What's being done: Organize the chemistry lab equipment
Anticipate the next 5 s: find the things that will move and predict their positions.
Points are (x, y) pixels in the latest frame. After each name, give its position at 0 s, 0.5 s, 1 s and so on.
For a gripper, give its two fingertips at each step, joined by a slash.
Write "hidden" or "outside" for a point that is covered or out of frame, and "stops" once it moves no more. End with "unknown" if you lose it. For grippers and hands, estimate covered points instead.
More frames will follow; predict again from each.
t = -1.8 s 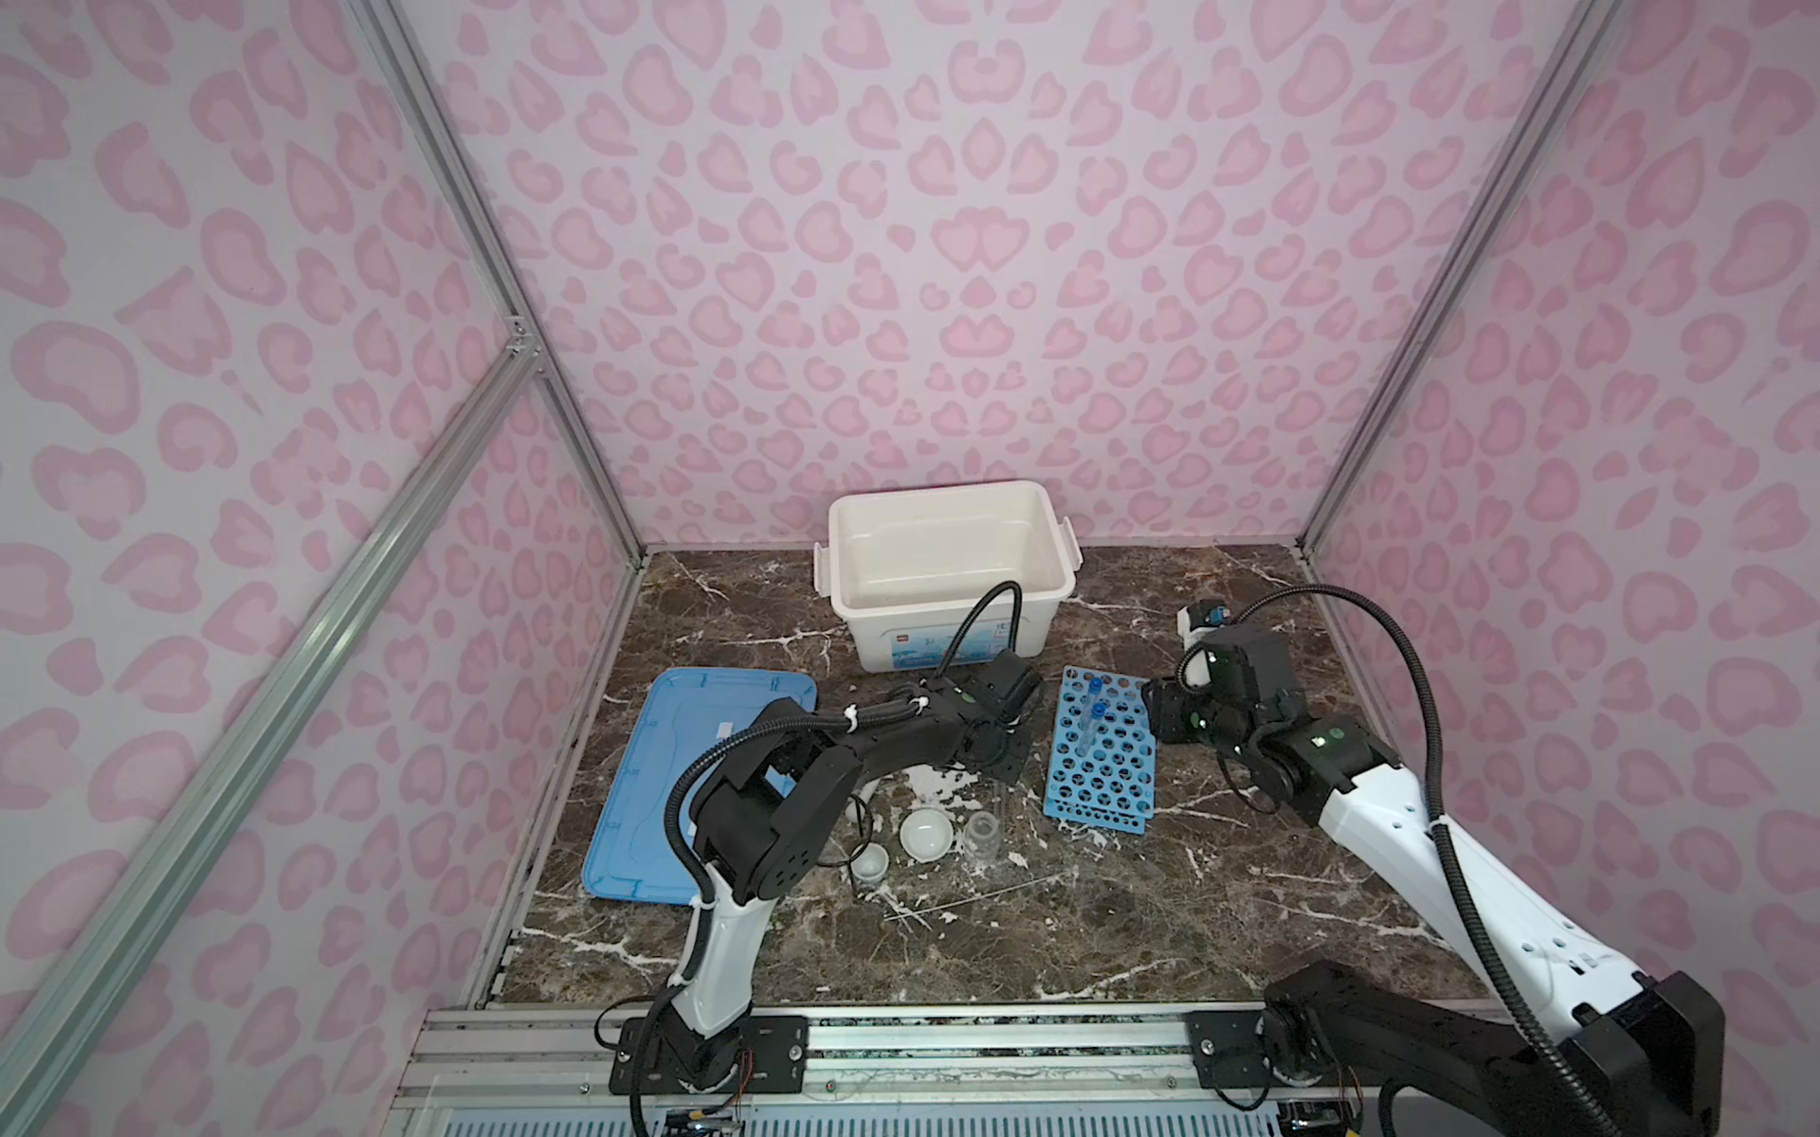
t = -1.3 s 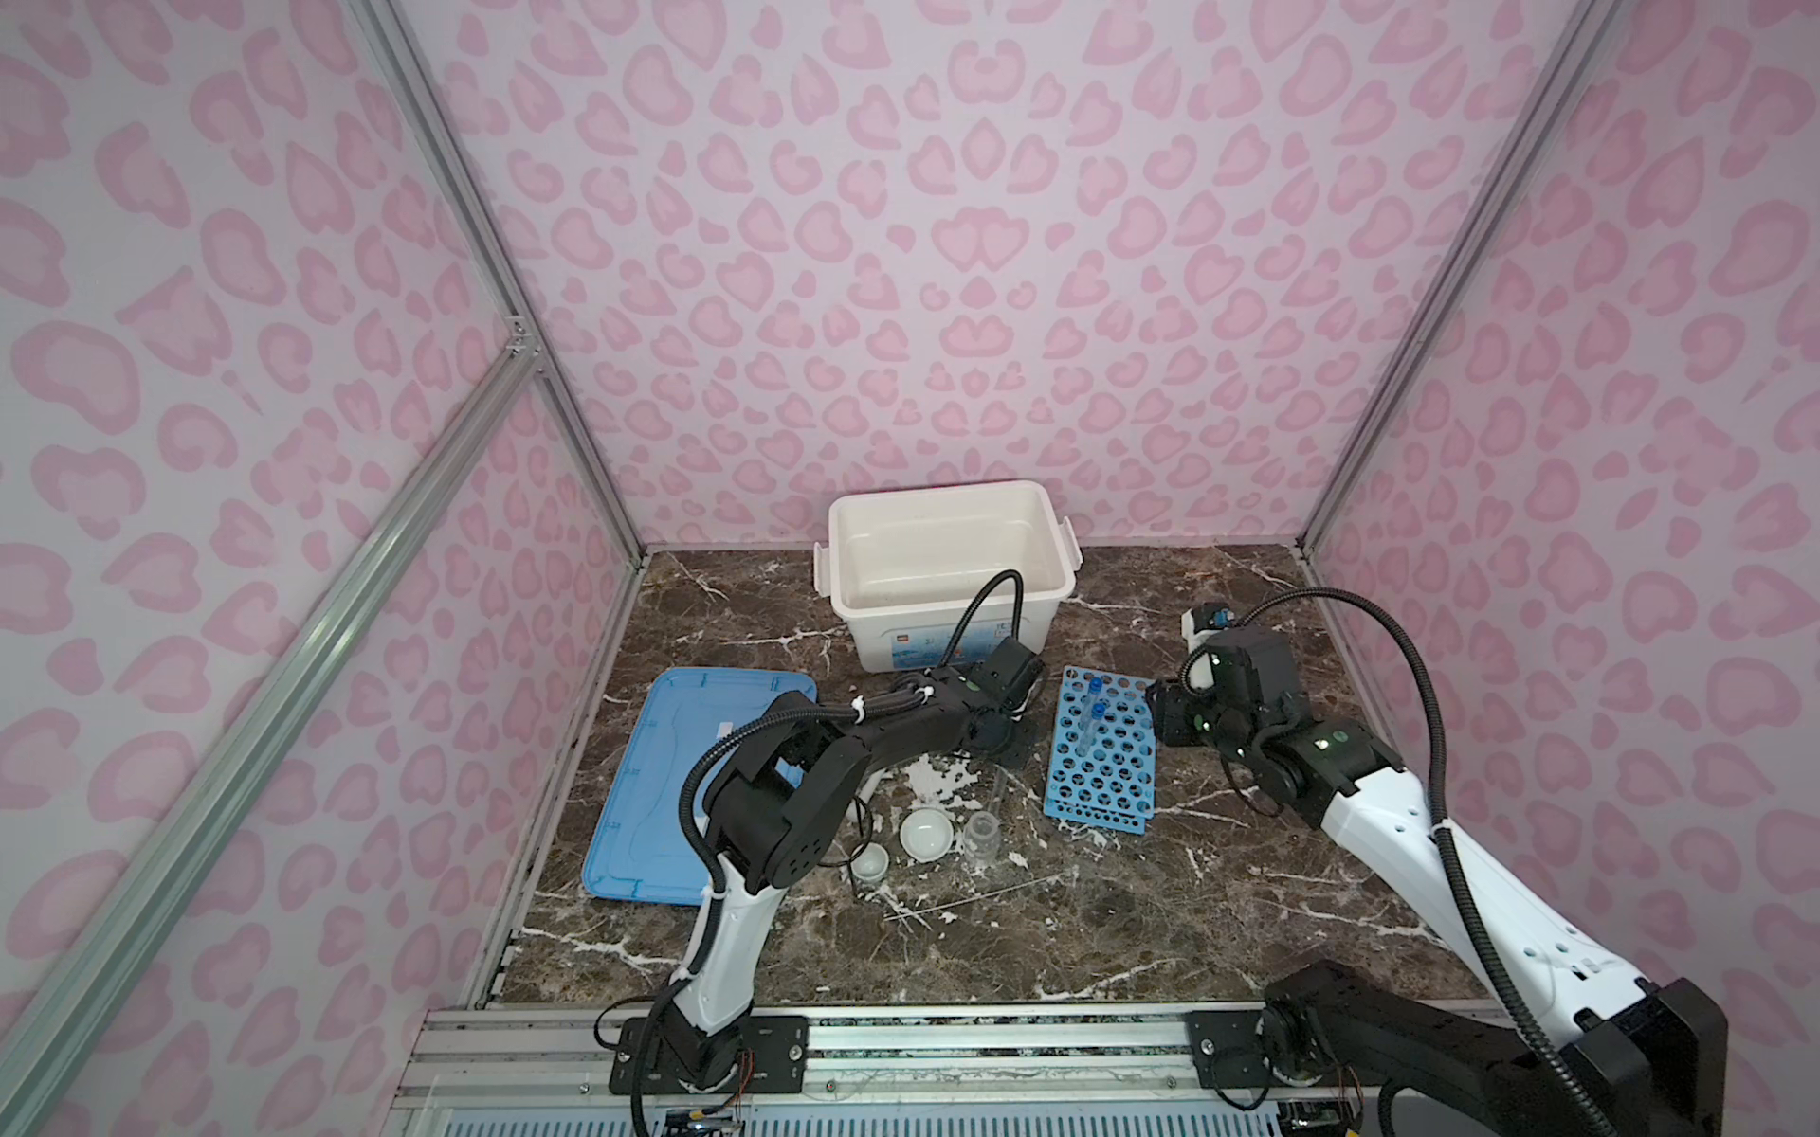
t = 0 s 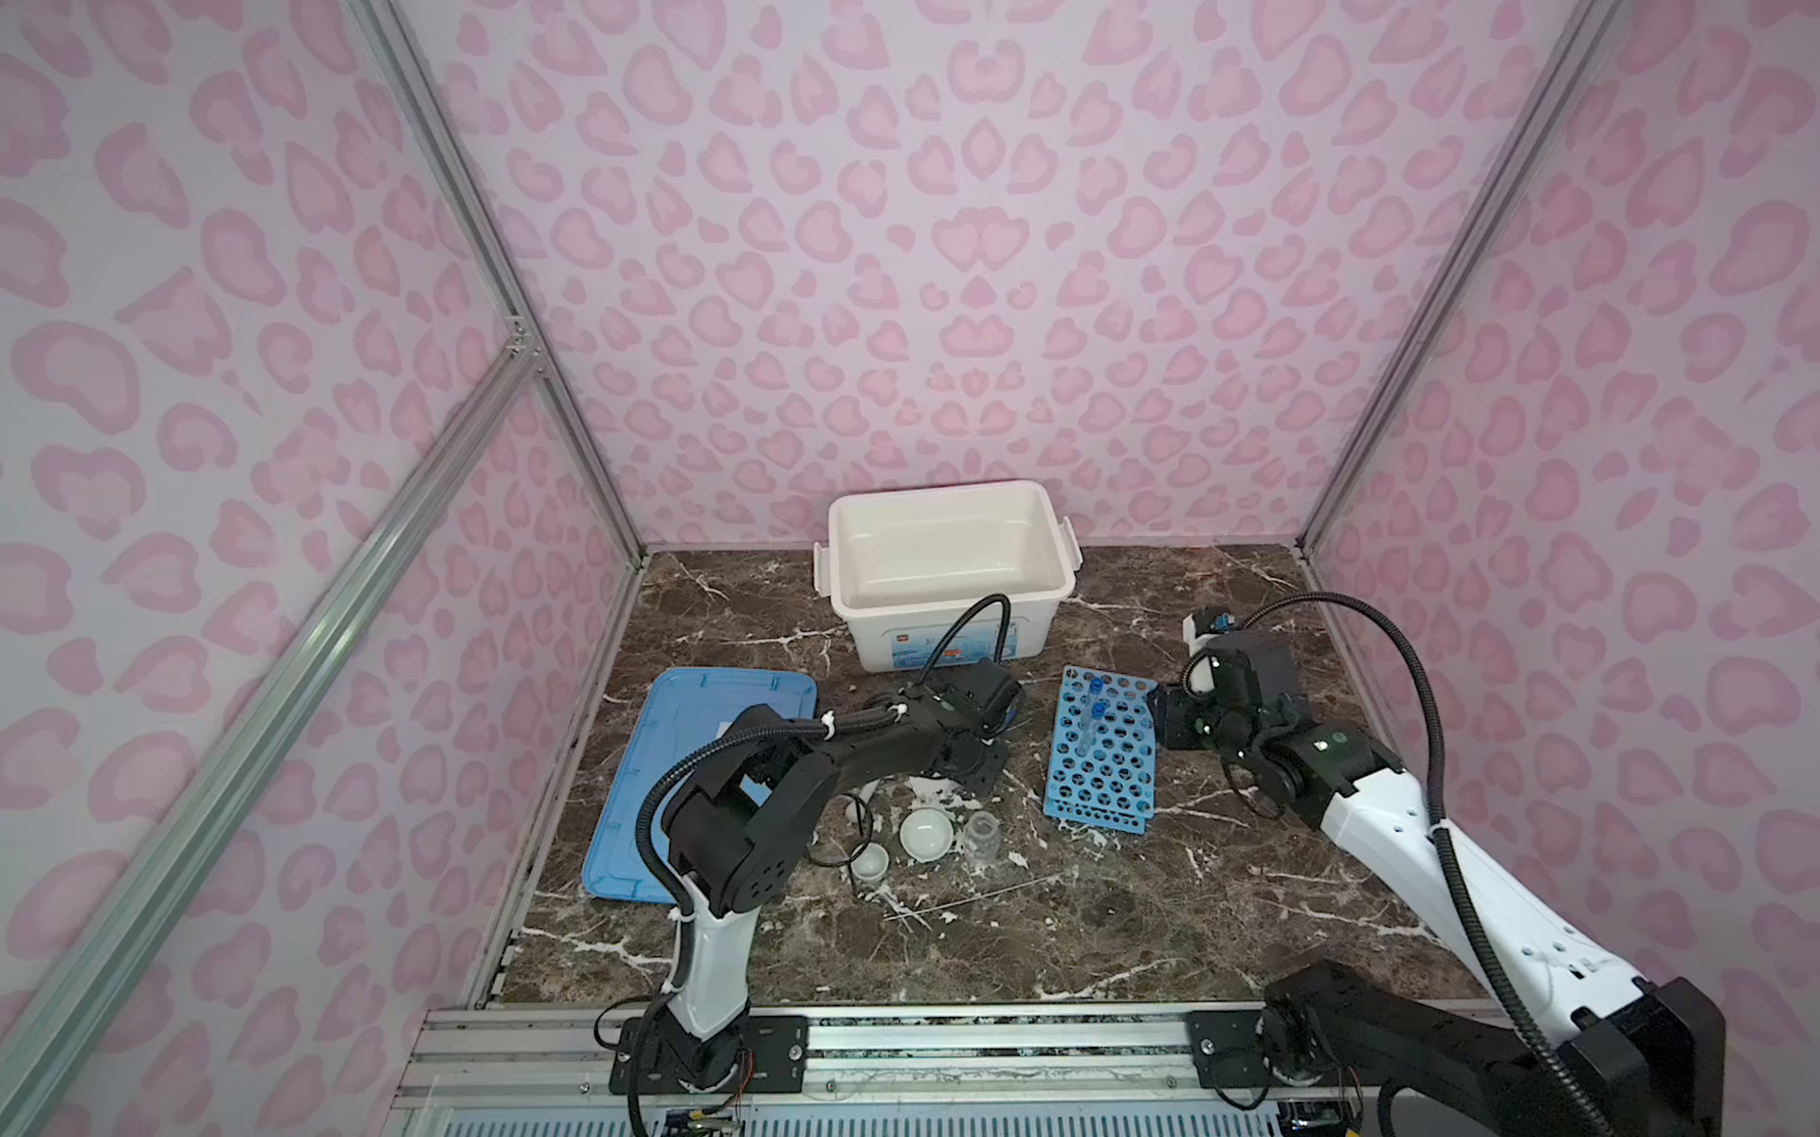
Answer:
blue-capped test tube: (1004, 733) (1004, 733) (1004, 733) (1010, 706) (1040, 684) (1061, 681) (1075, 691) stops
robot's left gripper: (962, 759)/(989, 774) (963, 759)/(984, 771) (967, 760)/(976, 765) (977, 721)/(987, 726) (1011, 713)/(1020, 721) (1026, 706)/(1034, 715) (1041, 707)/(1049, 717) (1047, 709)/(1055, 719) (1048, 712)/(1056, 722) (1048, 712)/(1056, 722) (1037, 699)/(1066, 735)
robot's right gripper: (1151, 698)/(1187, 699) (1150, 700)/(1185, 700) (1149, 694)/(1185, 695) (1148, 672)/(1182, 675) (1132, 655)/(1155, 662) (1112, 655)/(1128, 661) (1104, 657)/(1116, 663) stops

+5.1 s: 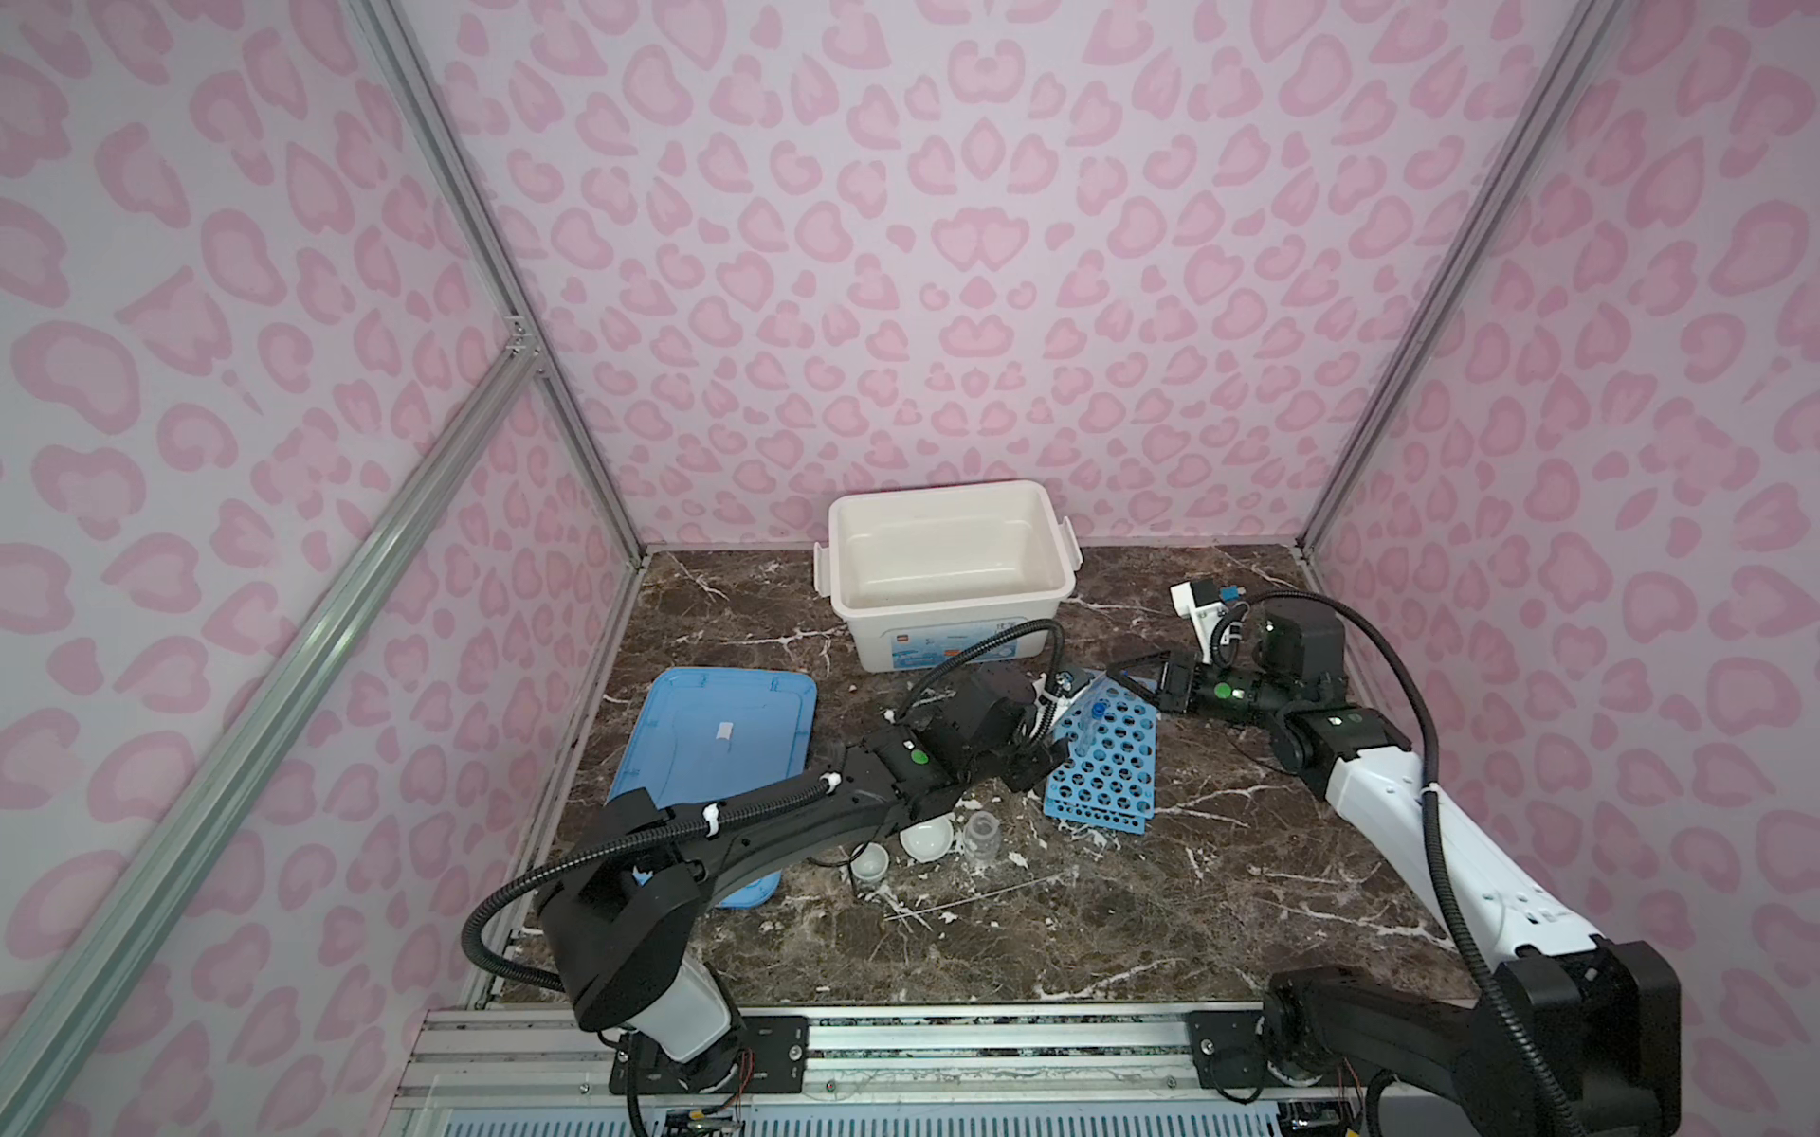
blue-capped test tube: (1081, 696) (1089, 711) (1095, 729) (1104, 738) (1105, 742) (1099, 744) (1095, 749) hidden hidden hidden hidden
robot's left gripper: (1030, 696)/(1065, 740) (955, 667)/(1019, 709) (931, 673)/(1000, 702) (934, 679)/(1002, 708) (936, 683)/(1004, 712) (936, 684)/(1004, 713) (937, 684)/(1005, 714) (947, 692)/(1014, 722) stops
robot's right gripper: (1109, 669)/(1112, 670) (1121, 671)/(1126, 670) (1113, 712)/(1120, 709) (1117, 728)/(1125, 725) (1112, 724)/(1119, 722) (1101, 728)/(1108, 726) (1094, 734)/(1101, 731) (1087, 740)/(1094, 737) stops

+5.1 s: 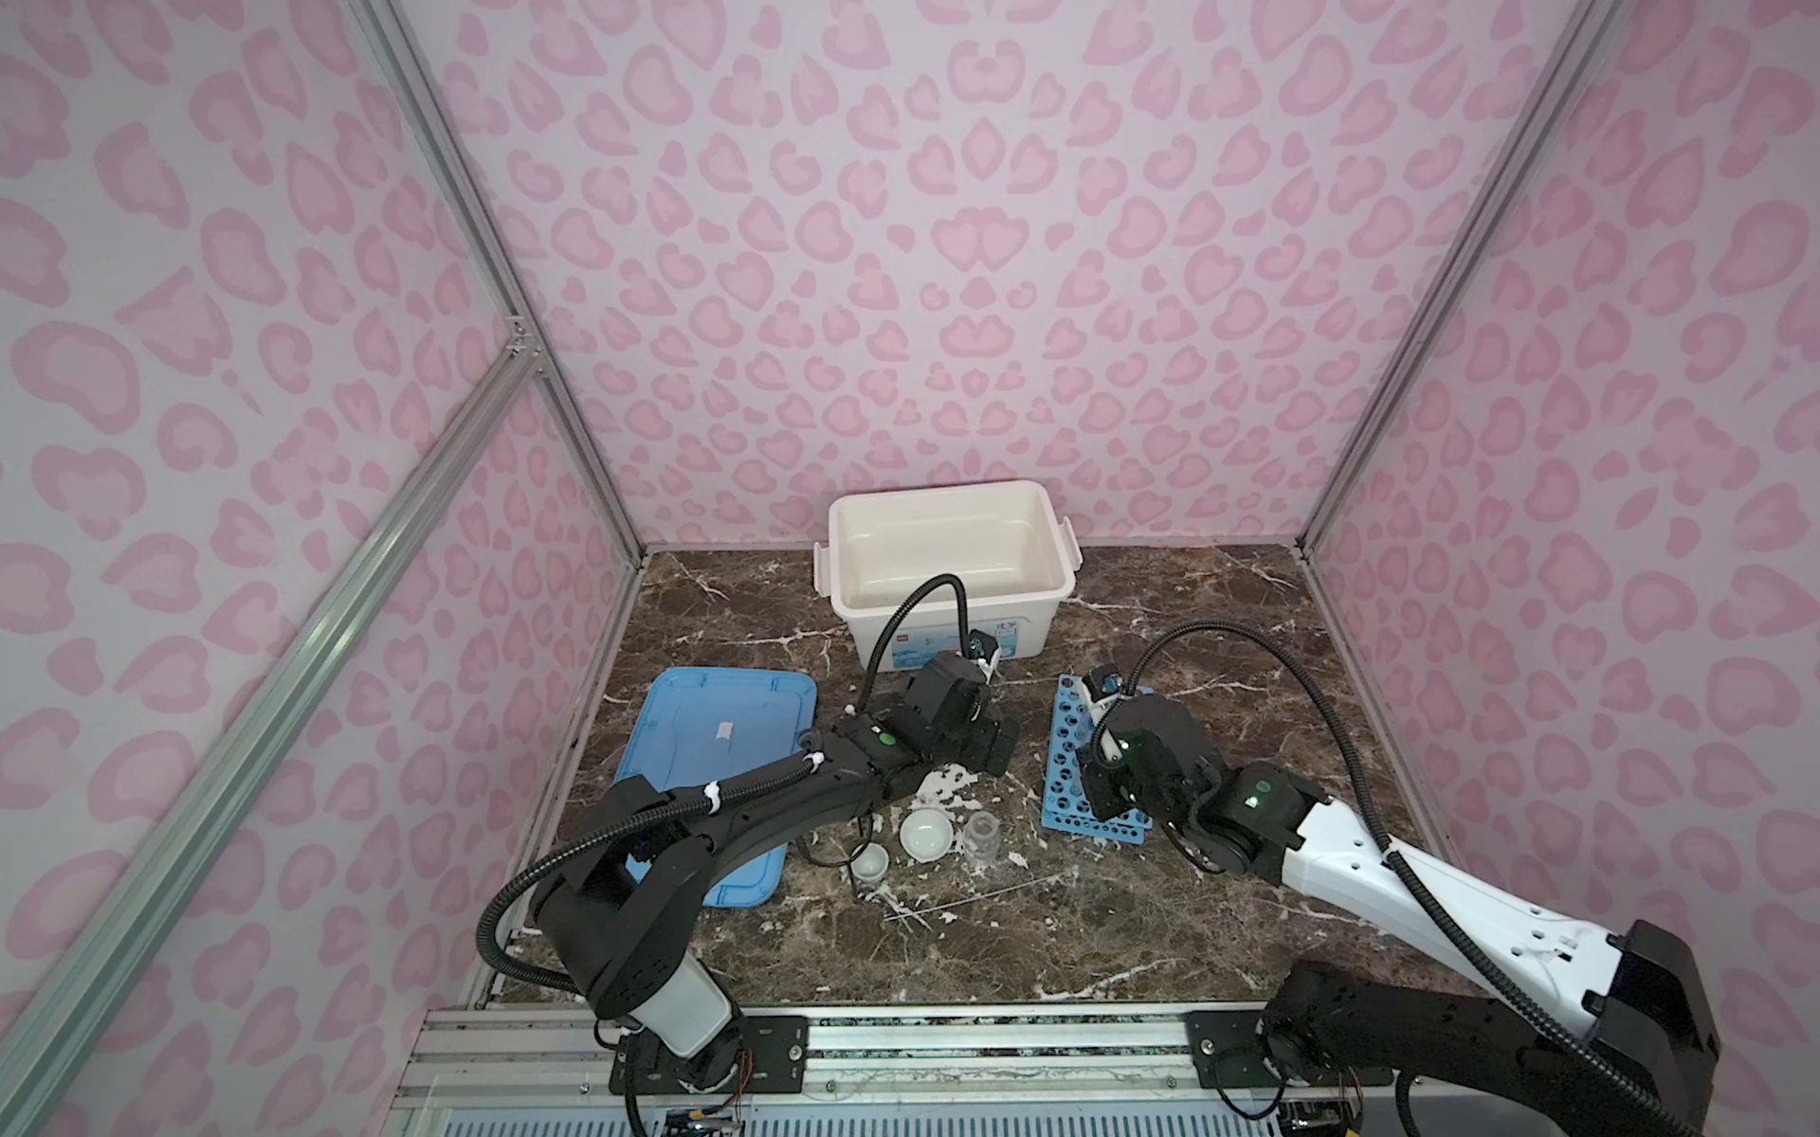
robot's left gripper: (948, 697)/(1014, 728) (948, 697)/(1013, 727) (935, 690)/(1003, 718) (891, 698)/(963, 719) (825, 745)/(903, 752) (797, 809)/(877, 807) stops
robot's right gripper: (1079, 754)/(1096, 747) (1073, 752)/(1106, 739) (1078, 735)/(1121, 720) (1104, 696)/(1154, 685) (1107, 681)/(1157, 673) stops

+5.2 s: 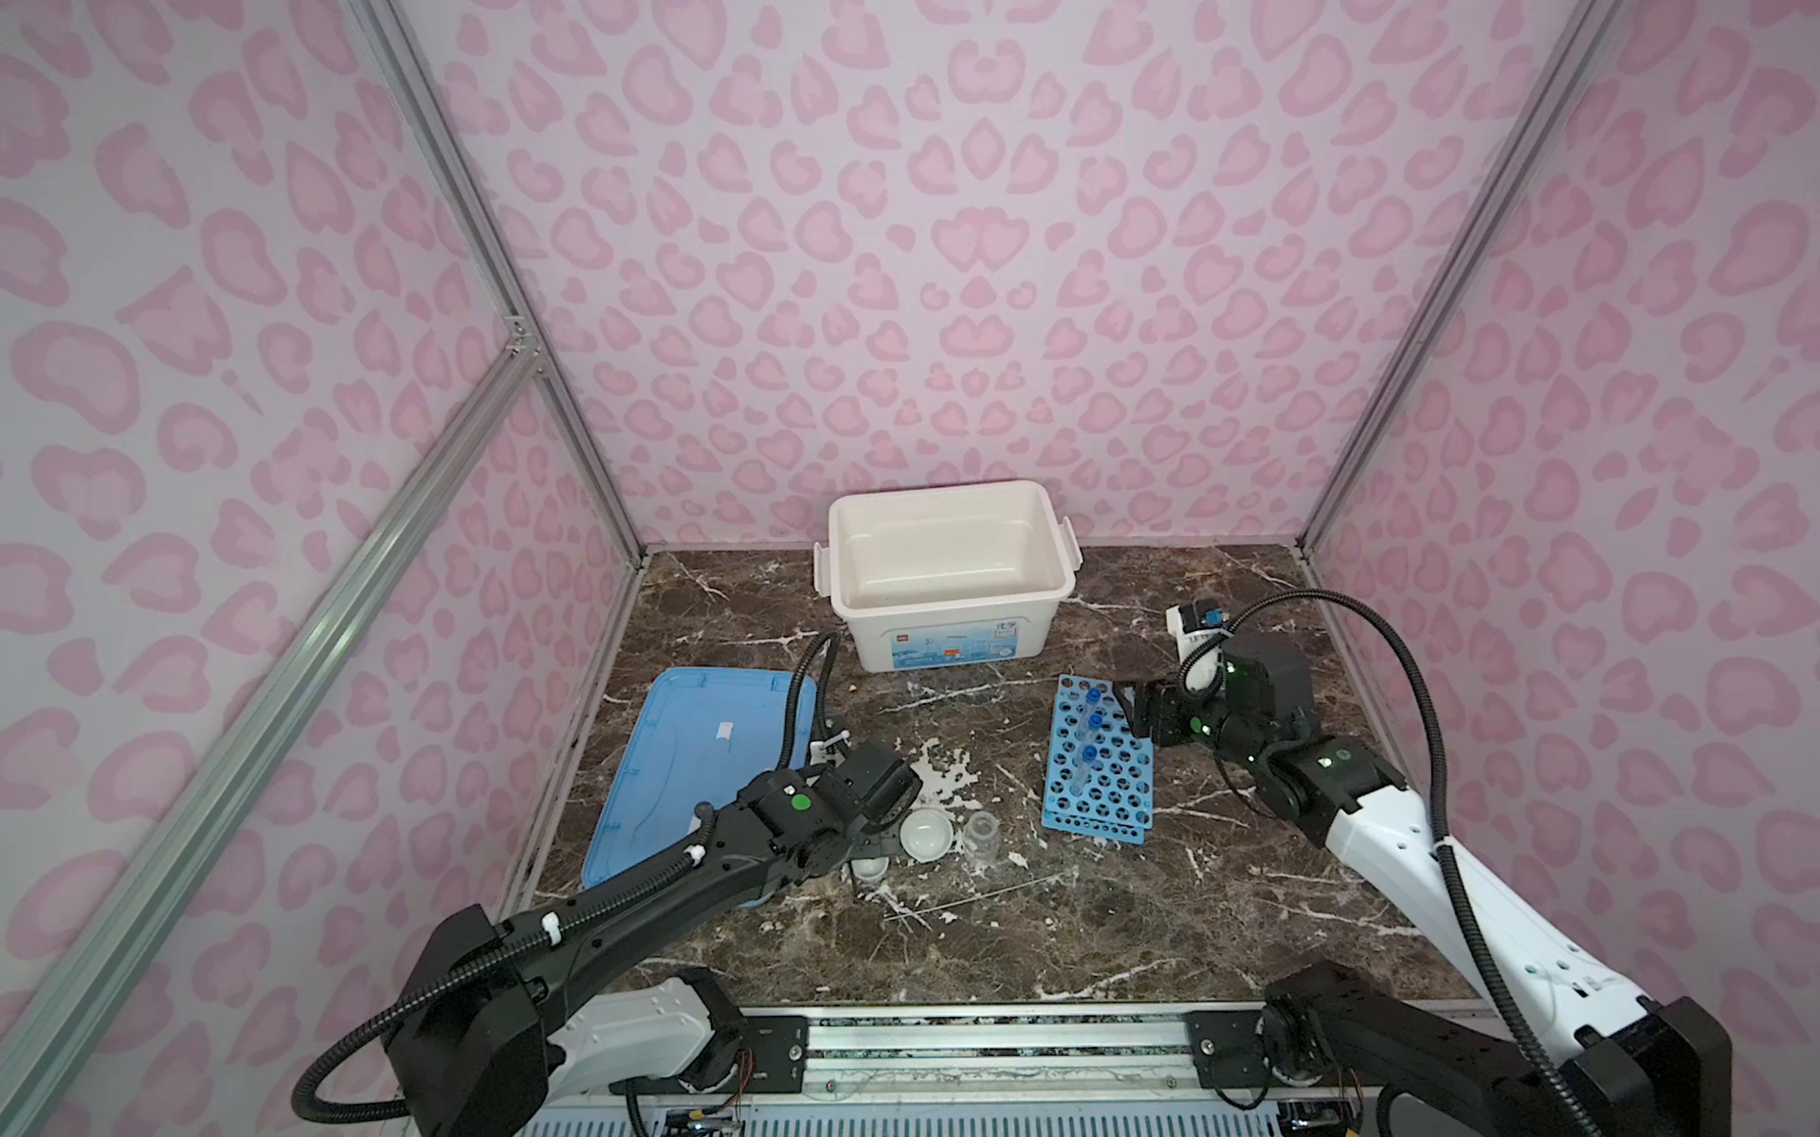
black wire ring stand: (839, 839) (839, 838) (838, 830) (836, 792) (837, 719) (847, 628) (870, 589) (893, 579) (895, 601) (890, 612) (893, 619)
robot's left gripper: (796, 822)/(875, 817) (798, 821)/(870, 818) (796, 810)/(869, 807) (791, 774)/(866, 777) (781, 689)/(858, 697) (788, 581)/(864, 590) (839, 505)/(906, 517) (871, 540)/(930, 556) (873, 569)/(928, 585) (870, 597)/(924, 612) (870, 608)/(926, 622)
robot's right gripper: (1116, 685)/(1165, 679) (1117, 685)/(1167, 679) (1119, 684)/(1169, 679) (1124, 669)/(1174, 666) (1122, 631)/(1171, 630) (1105, 590)/(1147, 591) (1089, 579)/(1127, 579) (1084, 580)/(1121, 580) stops

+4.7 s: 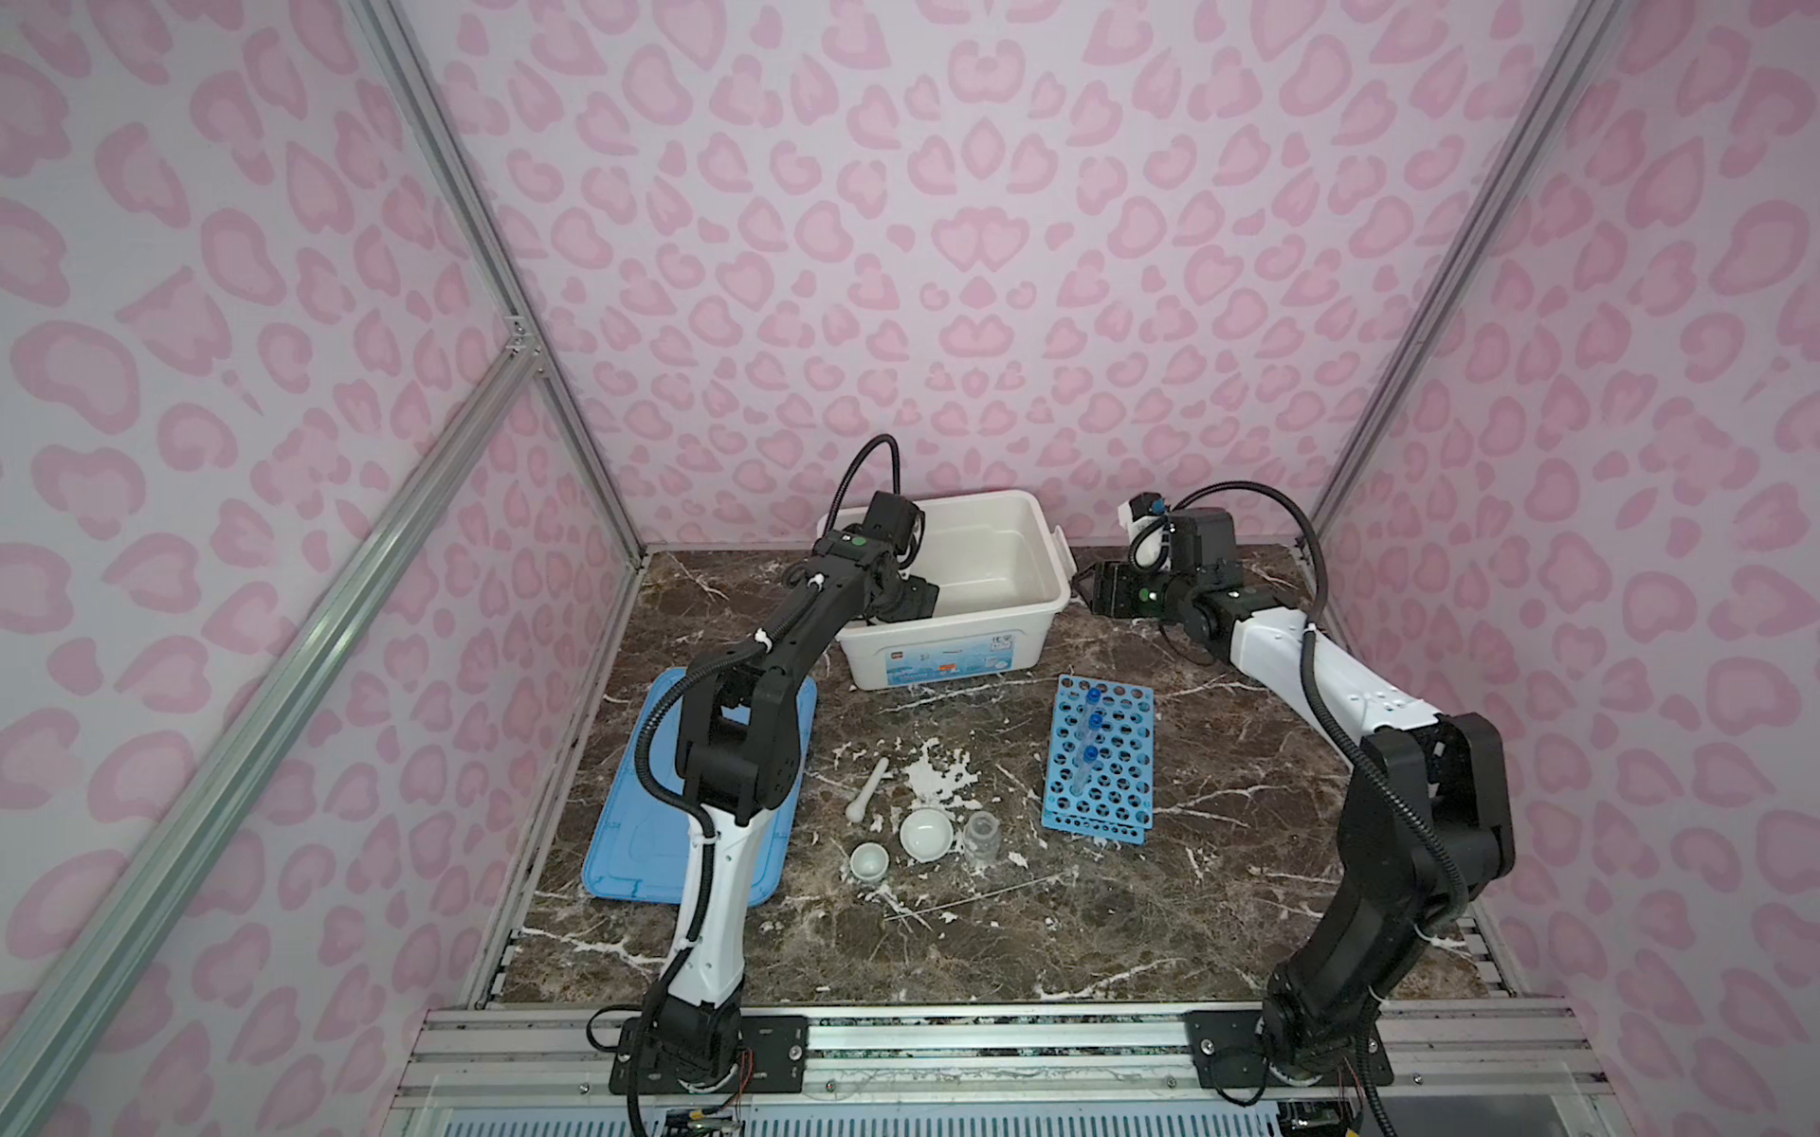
robot's left gripper: (870, 601)/(925, 615) (872, 612)/(928, 626) (879, 617)/(935, 631) (878, 626)/(935, 639) (878, 625)/(935, 638) (874, 631)/(937, 645) (876, 609)/(941, 622) (854, 586)/(925, 598) (813, 647)/(890, 658) (812, 748)/(884, 757) (839, 779)/(891, 786)

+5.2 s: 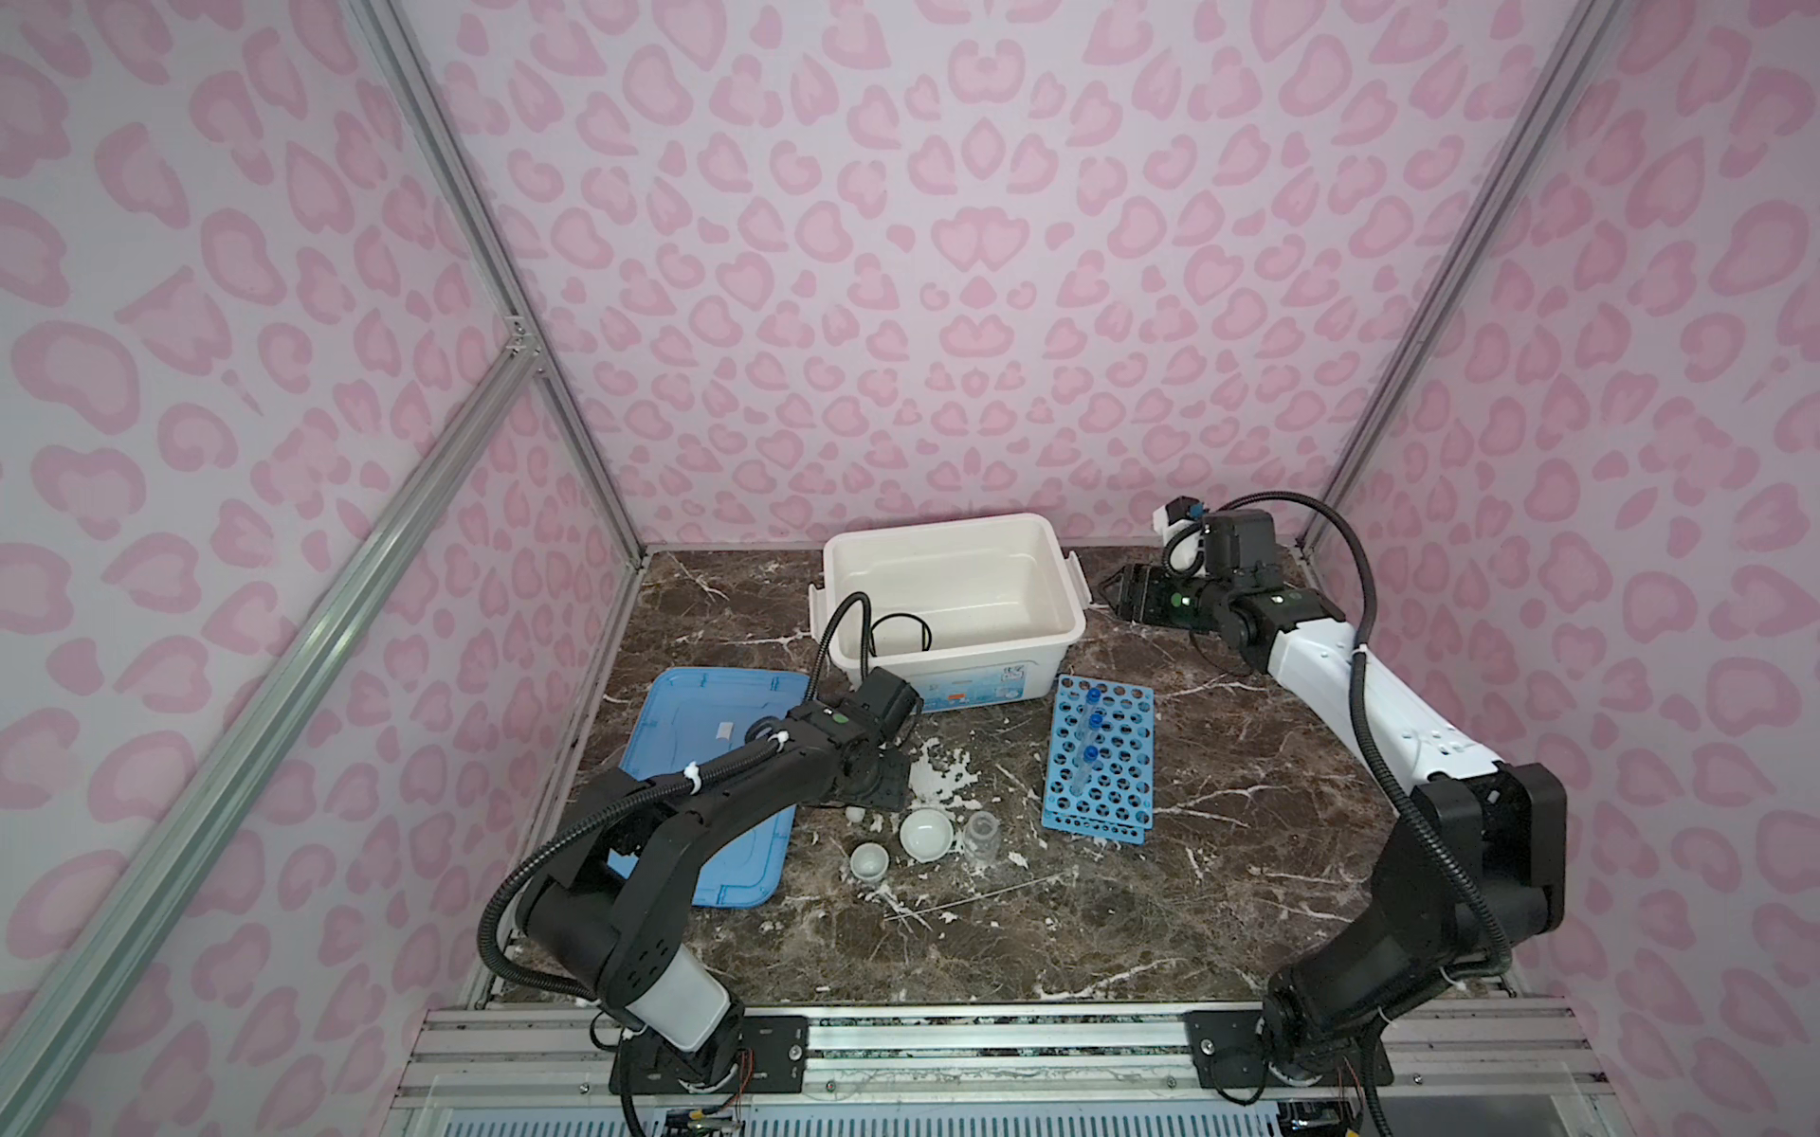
robot's left gripper: (843, 785)/(893, 792) (856, 796)/(882, 799) (867, 796)/(878, 798) (860, 749)/(872, 750) (840, 615)/(853, 615) (871, 554)/(882, 556) (883, 578)/(892, 581) (885, 590)/(893, 594) stops
robot's right gripper: (1101, 588)/(1142, 594) (1101, 585)/(1142, 591) (1099, 582)/(1139, 590) (1085, 579)/(1124, 586) (1059, 575)/(1097, 580) stops

